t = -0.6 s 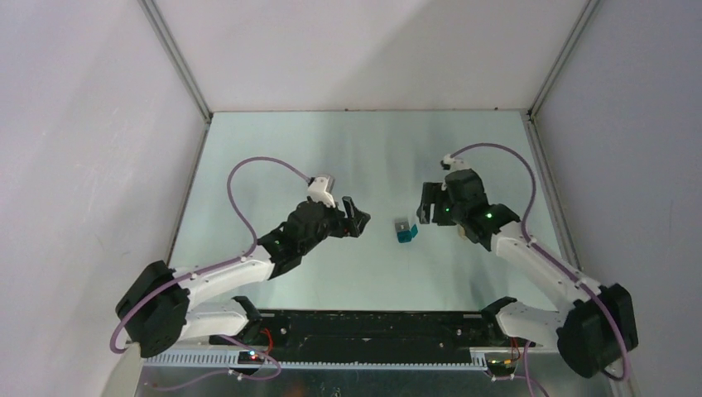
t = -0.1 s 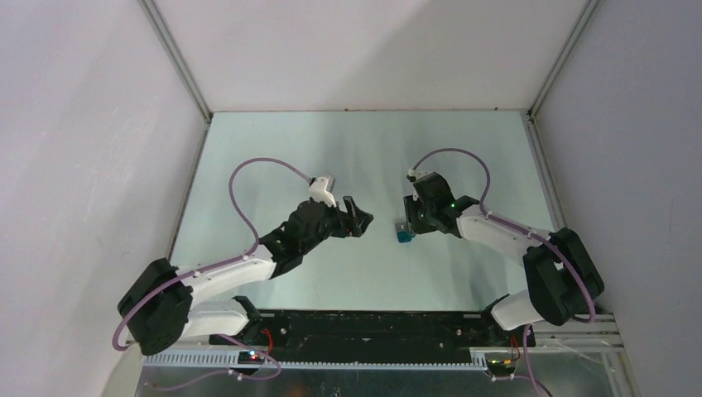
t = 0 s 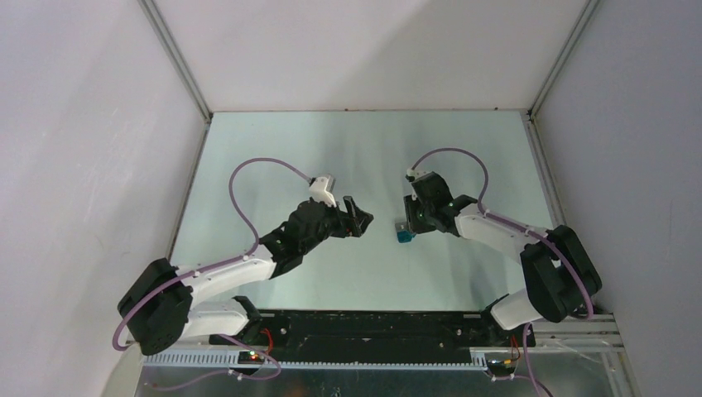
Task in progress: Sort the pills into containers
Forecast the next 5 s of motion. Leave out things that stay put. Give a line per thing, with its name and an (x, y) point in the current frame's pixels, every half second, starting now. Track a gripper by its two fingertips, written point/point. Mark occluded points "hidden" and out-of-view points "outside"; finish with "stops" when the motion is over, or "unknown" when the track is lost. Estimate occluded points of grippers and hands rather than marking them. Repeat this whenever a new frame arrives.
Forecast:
teal and grey pill box: (404, 230) (398, 236) (392, 242) (382, 248) stops
robot's left gripper: (349, 214)/(371, 215) (348, 214)/(370, 215) (344, 214)/(367, 215) (343, 226)/(363, 225) (354, 236)/(368, 233) (368, 247)/(377, 243) (364, 248)/(373, 243) (367, 248)/(375, 243) (370, 248)/(377, 244) (375, 245)/(380, 242) (375, 245)/(380, 242)
robot's right gripper: (409, 227)/(415, 226) (410, 228)/(413, 228) (403, 234)/(405, 234) (385, 243)/(391, 239) (384, 237)/(400, 230) (398, 225)/(414, 222) (399, 227)/(414, 225) (401, 228)/(413, 226) (401, 232)/(412, 231) (393, 243)/(403, 240) (388, 252)/(400, 248)

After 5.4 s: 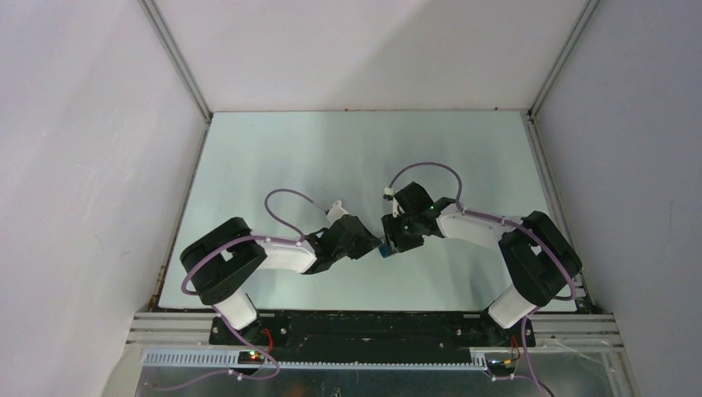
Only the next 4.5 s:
robot's left gripper: (376, 245)/(380, 242) (376, 244)/(380, 242) (374, 246)/(380, 242) (375, 245)/(382, 241) (377, 243)/(384, 239) (378, 242)/(383, 239) (376, 242)/(383, 239) (358, 226)/(377, 219) (311, 213)/(340, 208) (232, 218)/(261, 207)
robot's right gripper: (388, 253)/(399, 250) (386, 250)/(397, 249) (385, 243)/(398, 243) (386, 243)/(396, 243) (385, 245)/(392, 244) (386, 245)/(391, 244) (386, 243)/(391, 243) (395, 232)/(407, 232) (449, 201)/(471, 206) (555, 202)/(585, 222)

